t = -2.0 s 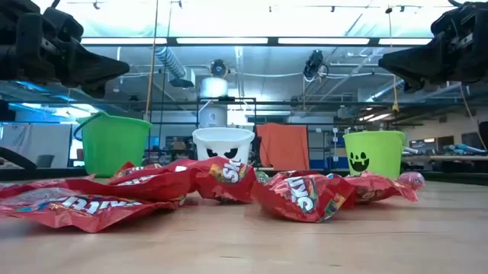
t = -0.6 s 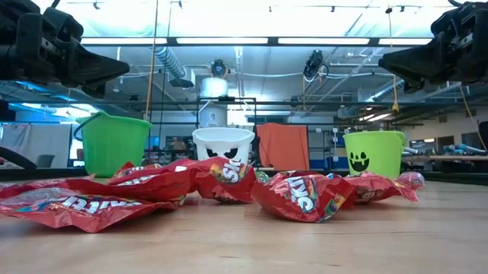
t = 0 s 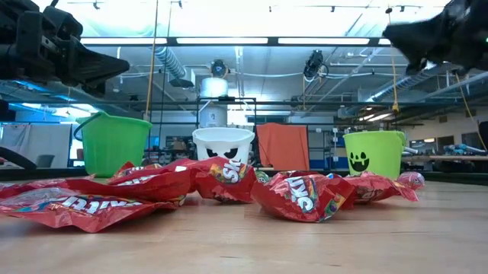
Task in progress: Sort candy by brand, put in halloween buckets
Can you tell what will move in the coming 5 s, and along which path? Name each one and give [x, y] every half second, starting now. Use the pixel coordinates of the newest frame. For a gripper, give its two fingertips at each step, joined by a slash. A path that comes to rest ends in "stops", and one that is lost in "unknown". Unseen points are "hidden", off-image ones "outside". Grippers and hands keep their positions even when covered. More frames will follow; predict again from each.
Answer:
pink wrapped lollipop: [410, 181] [410, 181] [410, 181] [410, 181] [412, 181] [413, 181] [395, 166] [348, 128] [365, 121] hidden hidden
robot's left gripper: [128, 67]/[126, 66] [128, 54]/[127, 52] [144, 87]/[142, 80] [172, 92]/[172, 87] [189, 132]/[188, 130] [205, 151]/[205, 152] [207, 155]/[207, 157] [210, 148]/[212, 150] [207, 152]/[209, 154] [208, 151]/[210, 153] [213, 144]/[215, 146]
robot's right gripper: [387, 26]/[383, 31] [371, 67]/[372, 73] [357, 111]/[358, 120] [330, 117]/[336, 126] [351, 141]/[356, 145] [390, 172]/[392, 172] [396, 191]/[396, 190] [335, 124]/[336, 124] [360, 121]/[362, 120] [357, 126]/[365, 124] [333, 113]/[338, 116]

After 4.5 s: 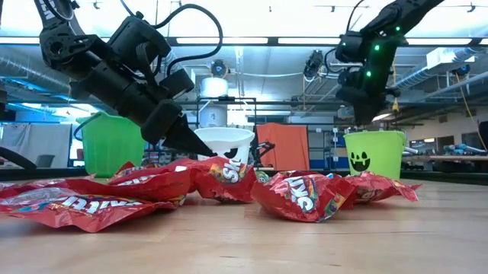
red wrapped lollipop: hidden hidden hidden hidden [355, 136] [361, 123] [370, 121] hidden hidden hidden hidden
dark purple wrapped lollipop: [331, 179] [331, 179] [331, 179] [331, 179] [331, 179] [331, 179] [331, 179] [331, 179] [331, 179] [335, 179] [339, 166]
robot's left gripper: [208, 151]/[210, 153] [213, 144]/[215, 146] [212, 145]/[214, 146] [213, 144]/[214, 146] stops
robot's right gripper: [357, 126]/[365, 124] [333, 113]/[338, 116] [358, 157]/[359, 156] [366, 190]/[366, 188] [347, 145]/[347, 145] [354, 118]/[355, 118] [368, 121]/[370, 120] [343, 121]/[349, 120] [310, 114]/[312, 117] [323, 180]/[324, 181] [325, 184]/[325, 184]

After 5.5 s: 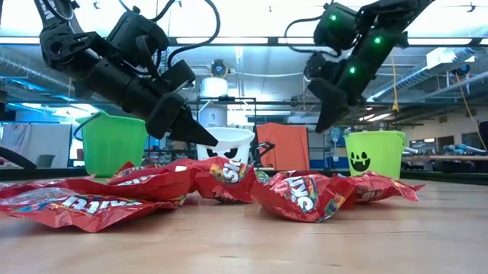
dark purple wrapped lollipop: [333, 132] [361, 123] hidden hidden hidden hidden hidden hidden hidden hidden hidden
pink wrapped lollipop: hidden hidden hidden hidden hidden hidden [222, 131] [224, 126] [226, 121] [238, 118] [290, 121]
robot's left gripper: [215, 141]/[216, 143] [214, 142]/[216, 144] [215, 143]/[215, 145] [240, 162]/[241, 165] [237, 172]/[234, 175] [230, 179]/[228, 182] [247, 126]/[247, 125] [251, 116]/[251, 116] [252, 115]/[252, 114] [244, 127]/[246, 126] [226, 152]/[230, 153]
robot's right gripper: [319, 131]/[320, 131] [353, 121]/[354, 121] [345, 125]/[355, 123] [299, 102]/[306, 105] [295, 91]/[302, 95] [296, 92]/[303, 97] [275, 98]/[277, 104] [263, 113]/[265, 119] [259, 118]/[259, 118] [267, 130]/[267, 130] [324, 117]/[325, 117]

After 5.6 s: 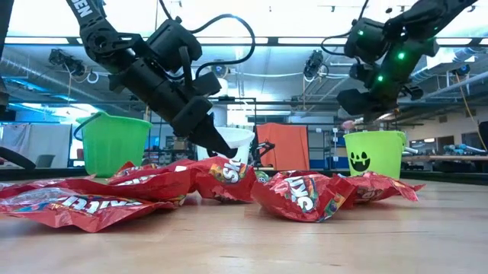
light blue wrapped lollipop: hidden hidden hidden [235, 160] [258, 135] [259, 133] [261, 140] [267, 175] stops
robot's left gripper: [226, 152]/[230, 153] [223, 173]/[226, 177] [219, 178]/[222, 181] [234, 167]/[234, 167] [256, 139]/[256, 139] [258, 135]/[258, 135] [258, 136]/[258, 136] [252, 145]/[253, 145] stops
robot's right gripper: [367, 122]/[368, 122] [364, 125]/[377, 123] [314, 91]/[325, 99] [295, 122]/[302, 129] [271, 116]/[278, 127] [267, 121]/[272, 129] [270, 126]/[270, 126] [289, 120]/[290, 120] [275, 155]/[279, 160] [280, 180]/[283, 180] [278, 179]/[279, 179]

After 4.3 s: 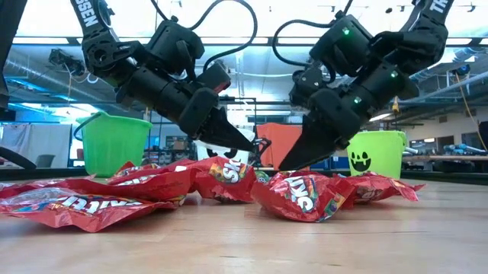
light blue wrapped lollipop: [267, 177] [269, 174] hidden hidden hidden [260, 167] [263, 157] [271, 144] [281, 133] [291, 122] hidden
red Skittles packet: [139, 175] [139, 175] [120, 175] [118, 176] [115, 176] stops
robot's left gripper: [250, 148]/[252, 148] [250, 148]/[252, 148] [250, 148]/[251, 148] [250, 149]/[251, 149] [255, 165]/[261, 167] [261, 183]/[265, 186] [268, 162]/[270, 162] [273, 154]/[275, 154] [273, 154]/[275, 154] [267, 156]/[270, 156] [236, 150]/[238, 153]
robot's right gripper: [279, 171]/[282, 174] [279, 183]/[281, 183] [281, 146]/[281, 146] [292, 136]/[293, 136] [292, 140]/[297, 142] [294, 141]/[299, 143] [279, 120]/[282, 124] [265, 133]/[268, 135] [267, 144]/[267, 144] [284, 114]/[284, 114] [344, 79]/[344, 79]

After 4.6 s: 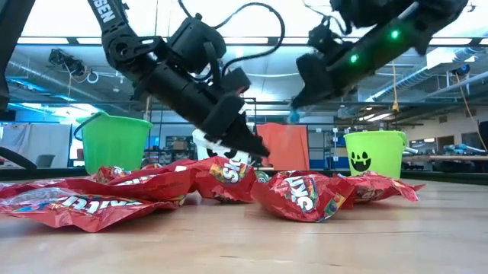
dark blue wrapped lollipop: hidden hidden hidden hidden hidden hidden [146, 165] [176, 143] [200, 124] stops
robot's left gripper: [260, 155]/[266, 156] [230, 155]/[231, 159] [226, 159]/[226, 163] [180, 149]/[178, 153] [151, 162]/[150, 167] [144, 176]/[142, 180] [155, 174]/[155, 174] [207, 124]/[207, 124] [211, 118]/[211, 118] stops
robot's right gripper: [295, 105]/[295, 105] [352, 79]/[352, 79] [369, 99]/[374, 98] [344, 104]/[357, 103] [333, 95]/[345, 97] [331, 94]/[343, 96] [321, 95]/[331, 98] [261, 100]/[266, 108] [227, 105]/[232, 113] [224, 106]/[227, 110] [226, 108]/[226, 108]

